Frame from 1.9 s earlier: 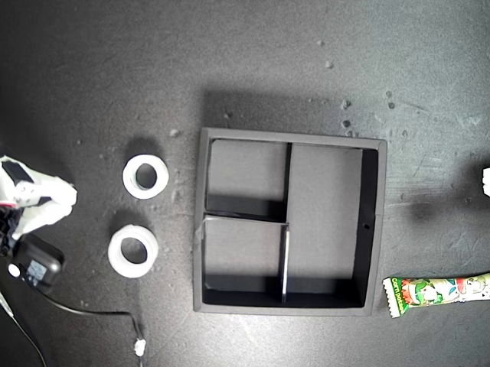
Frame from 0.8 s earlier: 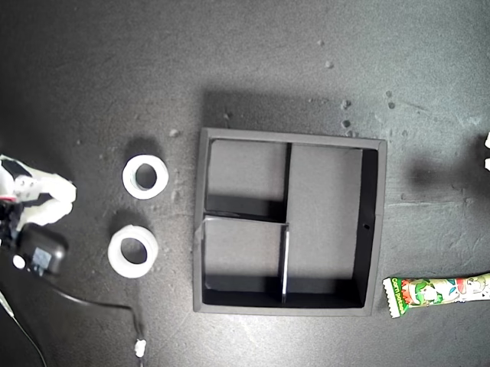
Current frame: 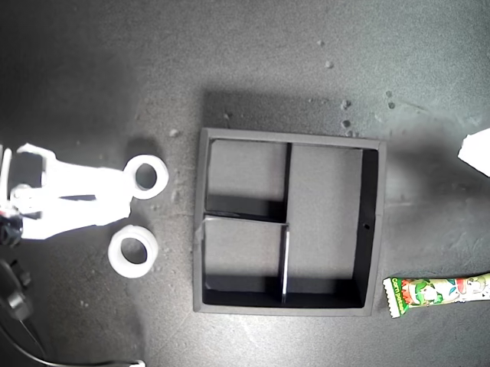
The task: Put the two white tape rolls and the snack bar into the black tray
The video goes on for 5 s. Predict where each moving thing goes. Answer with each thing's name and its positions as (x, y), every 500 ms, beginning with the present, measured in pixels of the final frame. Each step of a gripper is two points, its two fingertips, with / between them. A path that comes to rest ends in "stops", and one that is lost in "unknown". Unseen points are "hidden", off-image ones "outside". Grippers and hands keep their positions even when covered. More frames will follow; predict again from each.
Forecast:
small white tape roll: (145, 177) (145, 177) (145, 177) (145, 174) (145, 171) (144, 158) (142, 168) (200, 283) (230, 285) (247, 286) (246, 272)
green wrapped snack bar: (459, 291) (459, 291) (459, 291) (459, 291) (459, 291) (459, 290) (459, 288) (452, 292) (469, 258) (438, 181) (460, 197)
robot's left gripper: (131, 192)/(133, 187) (100, 215)/(110, 198) (103, 216)/(124, 201) (112, 206)/(132, 190) (117, 190)/(133, 176) (124, 175)/(130, 169) (134, 181)/(135, 179) (185, 280)/(187, 279) (213, 291)/(216, 290) (222, 292)/(225, 290) (223, 281)/(226, 280)
robot's right gripper: (451, 150)/(451, 150) (475, 154)/(475, 154) (460, 254)/(460, 251) (458, 291)/(458, 291) (460, 311)/(459, 307) (466, 333)/(449, 291) (464, 311)/(449, 267) (447, 295)/(447, 291) (460, 272)/(460, 269) (417, 194)/(418, 191) (448, 198)/(447, 195)

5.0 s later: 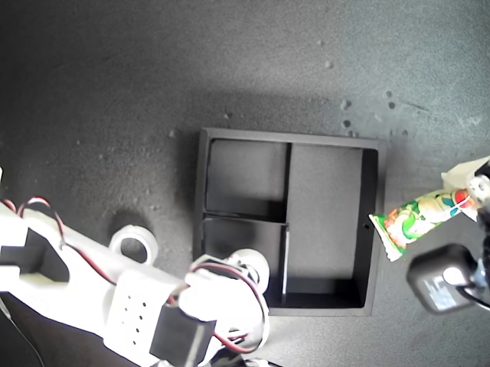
small white tape roll: (246, 272) (230, 268) hidden (227, 268) (227, 268) (228, 268) (230, 267) (230, 267) (230, 267) (232, 268) (234, 270)
large white tape roll: (133, 251) (133, 251) hidden (133, 251) (133, 251) (144, 242) (154, 234) (173, 220) (225, 187) (262, 168) (271, 168)
green wrapped snack bar: (460, 197) (416, 188) (369, 207) (352, 219) (351, 220) (346, 222) (341, 224) stops
robot's left gripper: (223, 281)/(226, 280) (210, 281)/(228, 270) (223, 273)/(242, 260) (99, 257)/(111, 240) (113, 285)/(125, 267) (120, 262)/(128, 247) (114, 266)/(115, 265) (164, 240)/(166, 238) (236, 190)/(238, 189) (227, 191)/(239, 179) (244, 205)/(273, 178)
robot's right gripper: (448, 198)/(447, 195) (403, 202)/(401, 200) (350, 223)/(348, 221) (335, 237)/(332, 236) (334, 237)/(331, 236) (355, 257)/(311, 241) (414, 250)/(400, 231) outside (488, 219)/(488, 219) (461, 211)/(461, 211) (475, 190)/(475, 190)

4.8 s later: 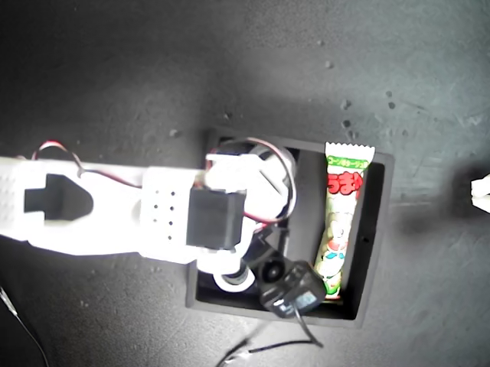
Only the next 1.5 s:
robot's left gripper: (235, 201)/(259, 176) (169, 162)/(197, 124) (75, 179)/(82, 149) (87, 194)/(99, 166)
robot's right gripper: (469, 197)/(469, 197) (482, 188)/(482, 187) (482, 181)/(482, 180) (482, 180)/(482, 180)

